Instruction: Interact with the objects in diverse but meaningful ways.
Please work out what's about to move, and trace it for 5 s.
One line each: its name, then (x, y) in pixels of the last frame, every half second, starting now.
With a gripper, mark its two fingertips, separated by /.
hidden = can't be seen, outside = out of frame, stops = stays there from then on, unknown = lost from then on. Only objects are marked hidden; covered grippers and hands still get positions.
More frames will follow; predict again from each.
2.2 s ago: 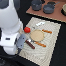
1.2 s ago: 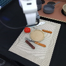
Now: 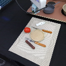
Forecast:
light blue milk carton: (36, 9) (34, 12) (33, 15) (33, 18) (33, 18) stops
gripper: (36, 9)/(34, 7) (34, 12)/(32, 10) (34, 15)/(32, 13) (34, 15)/(32, 13) (34, 14)/(32, 13) (34, 9)/(31, 8) (31, 12)/(29, 11) (27, 19)/(26, 17) (26, 21)/(26, 19) (26, 23)/(27, 20) (27, 24)/(28, 22)

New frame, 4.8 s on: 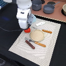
red tomato: (27, 30) (27, 30) (28, 31) (28, 32) (26, 33) (23, 37) (19, 40) (18, 43) (18, 44) (19, 45) (19, 45)
gripper: (27, 24)/(27, 21) (27, 26)/(28, 24) (26, 30)/(27, 27) (25, 32)/(26, 29) (26, 32)/(27, 30) (22, 33)/(24, 31) (17, 39)/(19, 36) (14, 44)/(17, 42) (16, 45)/(18, 42) (16, 43)/(19, 40) (19, 40)/(22, 37)

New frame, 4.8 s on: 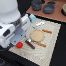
brown grilled sausage: (30, 45) (30, 45) (30, 45) (30, 45) (30, 45) hidden (35, 40) hidden hidden hidden hidden
gripper: (18, 41)/(21, 38) (22, 41)/(25, 38) (28, 43)/(31, 40) (31, 45)/(34, 43) (30, 47)/(33, 45) (30, 47)/(33, 46) (35, 42)/(38, 40) (43, 33)/(46, 31) (42, 34)/(44, 32) (39, 36)/(42, 34) (44, 32)/(46, 30)

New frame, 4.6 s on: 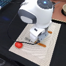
white toy fish: hidden hidden hidden (41, 24) (41, 24) (41, 24) (41, 24) (41, 23) (41, 18) (37, 21) (32, 26)
gripper: (39, 36)/(42, 34) (45, 30)/(47, 28) (50, 22)/(50, 19) (45, 21)/(45, 19) (41, 22)/(40, 20) (40, 23)/(39, 21) (40, 23)/(39, 21) (41, 23)/(40, 21) (42, 18)/(41, 16) (37, 21)/(36, 18) (32, 26)/(31, 23)

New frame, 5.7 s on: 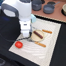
gripper: (25, 31)/(25, 29) (26, 28)/(25, 25) (24, 25)/(25, 22) (22, 29)/(23, 27) (18, 37)/(20, 34) (19, 41)/(20, 38) (18, 44)/(20, 41) (18, 46)/(20, 43) (17, 47)/(20, 44) (25, 37)/(27, 34) (35, 28)/(36, 25)

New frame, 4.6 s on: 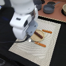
gripper: (28, 34)/(30, 31) (37, 26)/(38, 23) (42, 22)/(42, 20) (42, 23)/(42, 21) (43, 22)/(43, 20) (45, 13)/(45, 11) (42, 8)/(41, 7) (38, 9)/(37, 8) (34, 12)/(34, 10) (33, 13)/(33, 12) (34, 13)/(33, 12)

